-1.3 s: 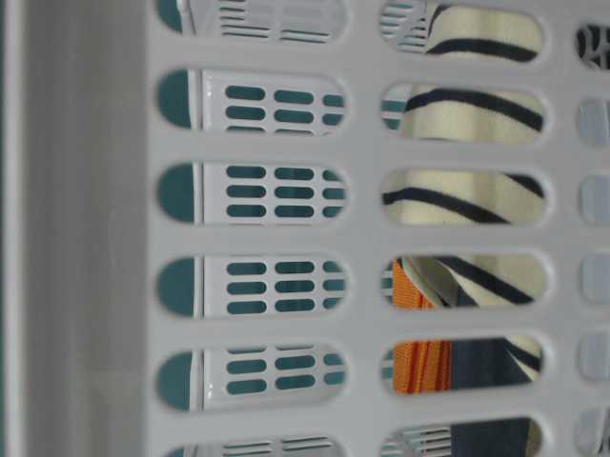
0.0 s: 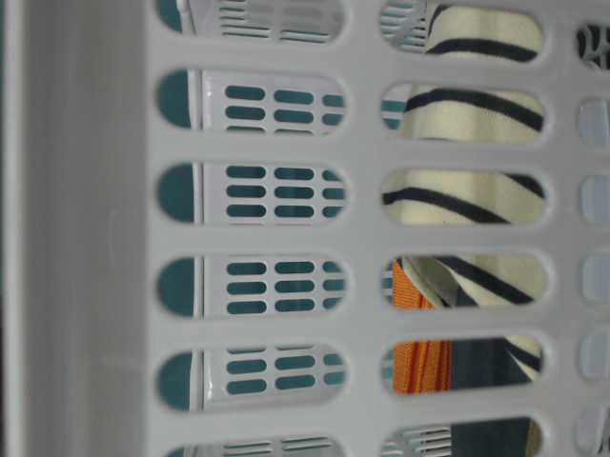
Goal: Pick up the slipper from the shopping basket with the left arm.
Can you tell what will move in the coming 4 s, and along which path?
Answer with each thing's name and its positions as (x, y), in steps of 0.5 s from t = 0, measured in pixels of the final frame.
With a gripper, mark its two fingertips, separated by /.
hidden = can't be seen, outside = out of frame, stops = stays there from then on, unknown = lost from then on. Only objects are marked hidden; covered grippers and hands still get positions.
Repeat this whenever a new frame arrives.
cream and navy striped slipper: (478, 243) (478, 243) (485, 234) (413, 226) (246, 221) (79, 215) (97, 220) (140, 228) (157, 233)
left gripper: outside (289, 219)/(248, 174) (459, 192)/(430, 154) (458, 195)/(428, 168) (287, 195)/(262, 172) (115, 195)/(95, 175) (122, 199)/(103, 182) (155, 206)/(136, 189) (167, 211)/(148, 195)

